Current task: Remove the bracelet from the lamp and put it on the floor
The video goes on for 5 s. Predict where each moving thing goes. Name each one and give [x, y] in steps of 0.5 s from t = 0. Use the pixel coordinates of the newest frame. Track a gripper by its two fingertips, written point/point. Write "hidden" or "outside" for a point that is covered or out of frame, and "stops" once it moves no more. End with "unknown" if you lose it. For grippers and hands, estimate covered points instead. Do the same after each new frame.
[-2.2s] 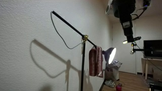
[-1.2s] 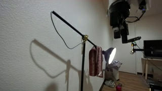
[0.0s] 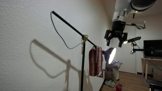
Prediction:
gripper: [119, 47]/[109, 46] [114, 39]/[104, 36] [112, 35]/[102, 32] [107, 33]/[98, 29] [102, 34]/[94, 31] [99, 34]/[91, 32] [98, 34]/[90, 32] [96, 32]/[89, 31] [92, 32]/[88, 33] [91, 34]/[89, 37] [88, 33]/[88, 37]

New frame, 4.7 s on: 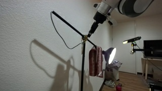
gripper: [90, 33]/[88, 37] [87, 33]/[88, 38] [86, 34]/[87, 39] [85, 35]/[87, 40] [85, 34]/[88, 40] [85, 34]/[88, 40] [83, 35]/[86, 41] [80, 35]/[84, 42] [80, 37]/[84, 43] [80, 38]/[83, 42] [80, 39]/[81, 40]

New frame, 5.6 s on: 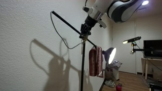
beaded bracelet with rabbit charm: [82, 46] [81, 45] [78, 42] [76, 40] [76, 41] [72, 35] [63, 30] [61, 29] [60, 27] [52, 21] [30, 26]
gripper: [80, 38]/[80, 38] [77, 31]/[77, 31] [74, 27]/[74, 27] [73, 27]/[73, 27] [73, 27]/[73, 27] [66, 20]/[66, 20] [55, 12]/[55, 12] [52, 10]/[52, 10] [49, 8]/[49, 8] outside outside

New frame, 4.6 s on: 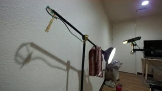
beaded bracelet with rabbit charm: [50, 19] [24, 27] [1, 15] [27, 44] hidden hidden hidden hidden hidden hidden hidden

